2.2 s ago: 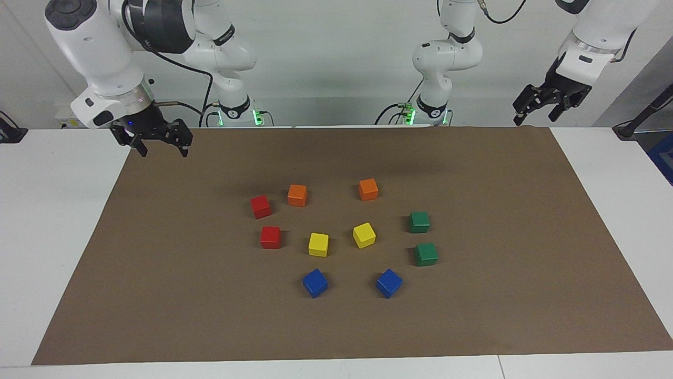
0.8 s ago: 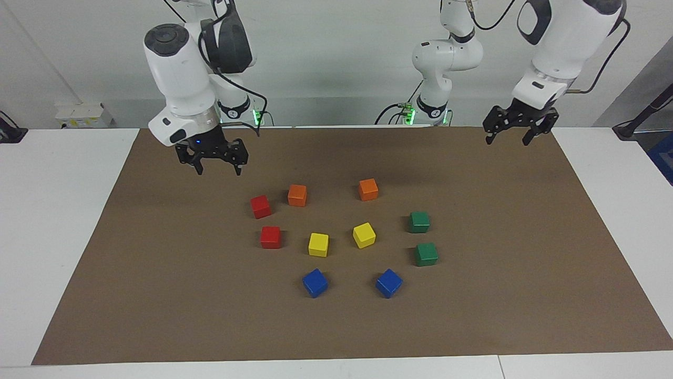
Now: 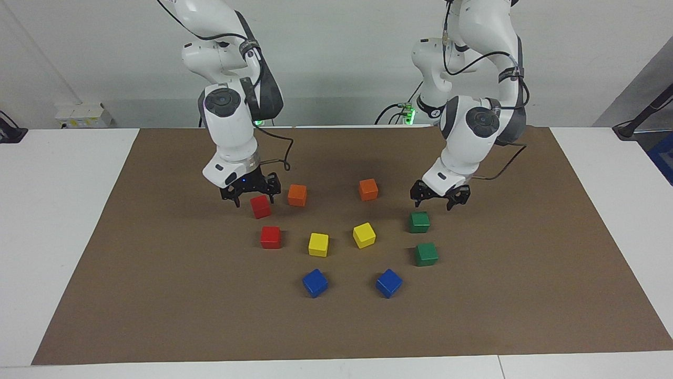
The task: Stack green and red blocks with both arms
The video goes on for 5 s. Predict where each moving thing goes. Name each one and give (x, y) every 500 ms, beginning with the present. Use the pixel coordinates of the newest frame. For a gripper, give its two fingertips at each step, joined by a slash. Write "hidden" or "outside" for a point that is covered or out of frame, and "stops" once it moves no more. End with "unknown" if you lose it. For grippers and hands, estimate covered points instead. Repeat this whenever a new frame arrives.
red block: (261, 206) (261, 206) (261, 206) (261, 206) (261, 206) (261, 206) (261, 206) (252, 210) (209, 218) (180, 227) (183, 232)
green block: (419, 222) (419, 222) (419, 222) (423, 221) (484, 207) (527, 197) (525, 201) (523, 206) stops
robot's left gripper: (419, 206)/(448, 208) (409, 220)/(437, 221) (408, 224)/(433, 225) (413, 226)/(429, 226) (476, 209)/(492, 208) (524, 198)/(539, 198) (517, 203)/(532, 203) (516, 207)/(531, 206) (514, 210)/(529, 209) (512, 210)/(534, 209) (519, 207)/(547, 207)
robot's right gripper: (239, 205)/(270, 202) (244, 207)/(274, 200) (247, 207)/(276, 200) (246, 207)/(275, 200) (246, 208)/(275, 202) (247, 212)/(275, 206) (246, 213)/(274, 207) (253, 215)/(269, 211) (196, 224)/(215, 223) (170, 232)/(188, 232) (177, 236)/(194, 236)

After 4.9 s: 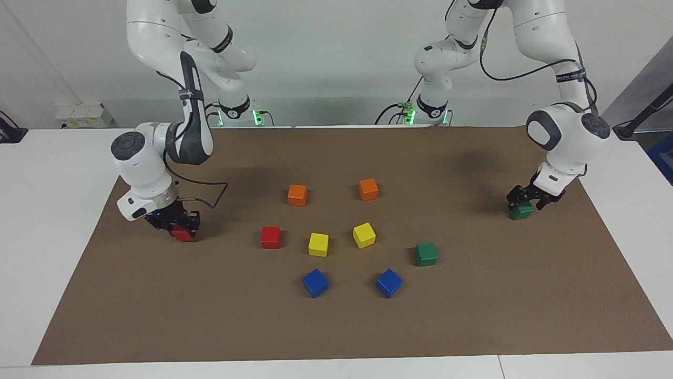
green block: (426, 254) (426, 254) (426, 254) (426, 254) (426, 254) (434, 254) (485, 232) (525, 209) (538, 202) stops
robot's left gripper: (518, 207)/(545, 207) (481, 217)/(512, 218) (430, 240)/(461, 240) (419, 252)/(449, 252) (412, 253)/(441, 253) (424, 257)/(441, 256) (476, 232)/(493, 229) (528, 202)/(544, 199) (528, 203)/(544, 200) (527, 205)/(542, 202) (523, 204)/(538, 201)
robot's right gripper: (176, 236)/(193, 236) (178, 236)/(195, 236) (178, 236)/(195, 236) (176, 236)/(197, 235) (162, 224)/(194, 222) (194, 207)/(229, 209) (236, 225)/(269, 227) (245, 237)/(276, 239) (252, 235)/(283, 235) stops

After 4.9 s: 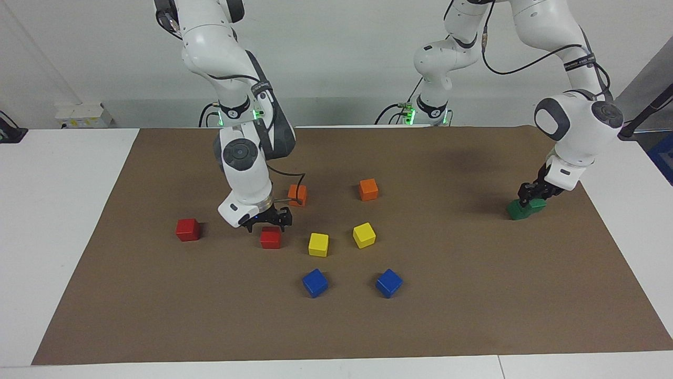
red block: (270, 237) (270, 237) (270, 237) (270, 237) (254, 230) (191, 212) (171, 218) (170, 221) (177, 220) stops
robot's left gripper: (524, 204)/(539, 202) (523, 204)/(539, 202) (520, 201)/(547, 199) (540, 192)/(570, 190) (547, 164)/(580, 162) (538, 141)/(571, 138) (530, 132)/(564, 130) (531, 138)/(565, 135) stops
robot's right gripper: (251, 231)/(281, 230) (252, 234)/(282, 233) (254, 239)/(284, 239) (256, 244)/(283, 243) (255, 236)/(272, 236) (180, 213)/(201, 211) (164, 224)/(183, 223) (166, 226)/(185, 225) (169, 225)/(188, 224) stops

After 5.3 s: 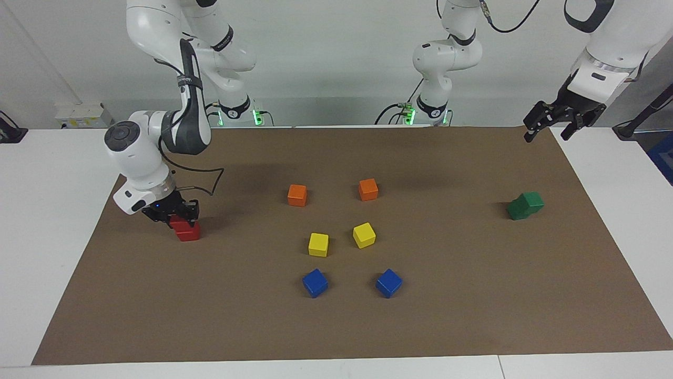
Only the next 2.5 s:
robot's right gripper: (173, 226)/(191, 226) (173, 226)/(191, 226) (165, 226)/(196, 224) (160, 221)/(192, 219) (147, 183)/(183, 181) (141, 136)/(179, 134)

